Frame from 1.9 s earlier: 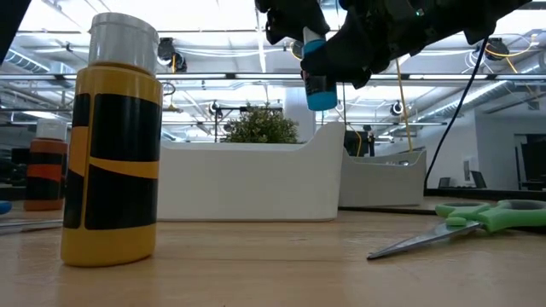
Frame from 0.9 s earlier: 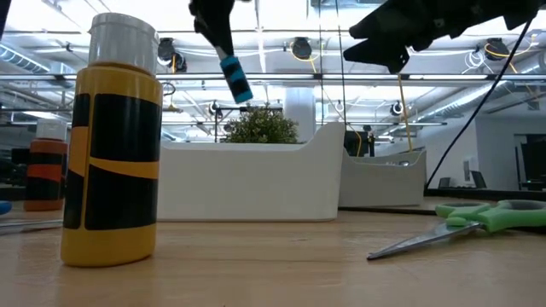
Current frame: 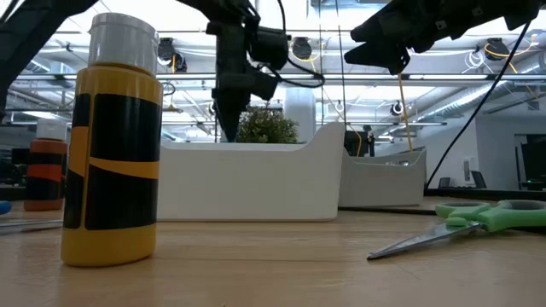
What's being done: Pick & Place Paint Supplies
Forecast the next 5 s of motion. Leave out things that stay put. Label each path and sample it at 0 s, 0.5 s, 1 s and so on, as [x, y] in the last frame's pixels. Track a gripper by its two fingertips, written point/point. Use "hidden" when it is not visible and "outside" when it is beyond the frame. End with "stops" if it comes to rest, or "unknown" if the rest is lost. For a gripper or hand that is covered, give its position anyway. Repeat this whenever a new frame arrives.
paintbrush with orange bristles: [411, 211] [411, 211] [411, 211] [411, 211] [411, 211] [411, 211] [411, 211] [411, 211] [411, 211] [421, 213] [467, 209]
robot's left gripper: [226, 142]/[227, 141] [225, 144]/[226, 144] [216, 156]/[217, 156] [218, 158]/[219, 160] [216, 157]/[218, 159] [218, 126]/[223, 126] [239, 43]/[246, 31] [237, 52]/[243, 40] [235, 64]/[241, 52] stops
robot's right gripper: [344, 39]/[342, 59] [345, 42]/[342, 62] [345, 42]/[342, 62] [345, 42]/[342, 62] [345, 42]/[342, 62] [345, 41]/[342, 61] [367, 46]/[357, 73] [446, 177]/[441, 178] [436, 218]/[436, 218] [470, 233]/[470, 233] outside

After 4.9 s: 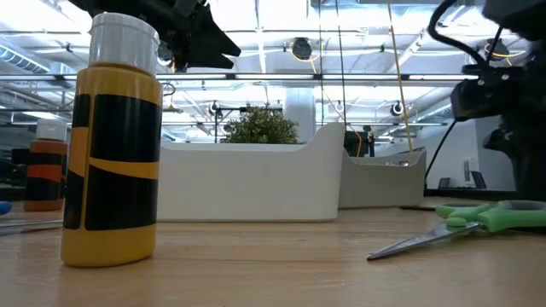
paintbrush with orange bristles: [464, 210] [480, 207] [487, 205] stops
robot's right gripper: [533, 222]/[533, 222] [530, 203]/[530, 203] [533, 192]/[532, 185] [539, 224]/[543, 217] outside outside outside outside outside outside outside

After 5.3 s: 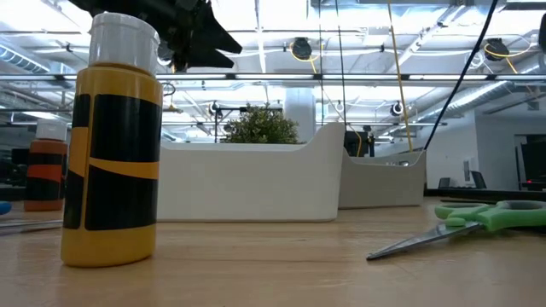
thin black paintbrush: hidden hidden hidden hidden hidden hidden [457, 137] [367, 125] [365, 142] hidden hidden
robot's left gripper: [235, 63]/[242, 48] [242, 44]/[249, 29] stops
robot's right gripper: outside outside outside outside outside outside [465, 137]/[465, 137] [370, 135]/[370, 135] [373, 149]/[373, 148] [379, 167]/[376, 163] [411, 142]/[413, 141]

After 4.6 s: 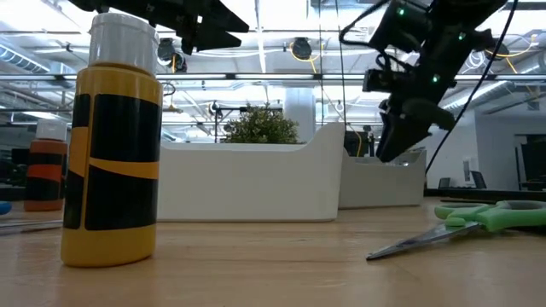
paintbrush with orange bristles: [489, 203] [489, 203] [489, 203] [489, 203] [489, 203] [481, 203] [481, 193] [440, 161] [391, 112] hidden hidden
robot's right gripper: [379, 163]/[377, 159] [422, 145]/[427, 144] [470, 188]/[479, 185] [469, 204]/[477, 202] [479, 221]/[483, 221] [479, 227]/[479, 227] [438, 190]/[438, 190] [409, 145]/[409, 145] [370, 84]/[370, 84] [335, 109]/[335, 109] [336, 140]/[336, 140]

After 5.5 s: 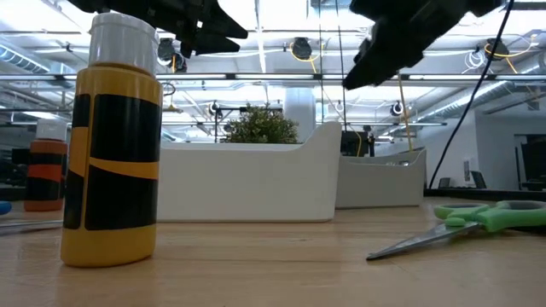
green-handled scissors: [467, 226] [467, 226] [467, 226] [467, 226] [433, 192] [378, 122] [327, 67] [311, 68] [309, 67] [307, 67] [269, 86]
robot's left gripper: [241, 47]/[248, 34] [240, 48]/[248, 35] [240, 48]/[248, 35] [240, 48]/[248, 34] [240, 48]/[248, 35] [240, 48]/[248, 33] [253, 48]/[258, 21] [276, 55]/[278, 21] [276, 74]/[281, 43] [278, 59]/[278, 57] [234, 57]/[234, 56]
robot's right gripper: [338, 87]/[338, 87] [383, 15]/[375, 25] [489, 178]/[440, 180] [509, 231]/[459, 222] [486, 242]/[465, 236] [409, 123]/[398, 123] [346, 91]/[345, 87] [336, 94]/[335, 89] [325, 78]/[325, 72] [326, 79]/[326, 72] [342, 38]/[343, 36]

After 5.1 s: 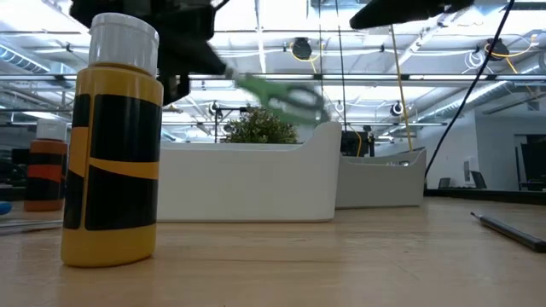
green-handled scissors: [261, 90] [244, 115] [244, 126] [245, 137] [244, 146] [249, 145] hidden hidden hidden hidden hidden
black fine-tipped brush: [511, 232] [511, 232] [511, 232] [511, 232] [511, 232] [511, 232] [511, 232] [511, 232] [511, 232] [506, 231] [481, 229]
robot's left gripper: [222, 72]/[223, 70] [209, 93]/[210, 91] [213, 118]/[214, 115] [219, 119]/[223, 107] [216, 127]/[226, 91] [220, 116]/[229, 79] [222, 55]/[222, 15] [216, 53]/[223, 34] [214, 69]/[222, 52] stops
robot's right gripper: [345, 29]/[346, 28] [347, 29]/[347, 29] [347, 31]/[347, 30] [347, 32]/[347, 31] [347, 32]/[347, 31] [348, 34]/[348, 33] [348, 34]/[348, 33] [362, 2]/[353, 11] [428, 22]/[401, 39] [483, 225]/[456, 217] [495, 258]/[463, 248]

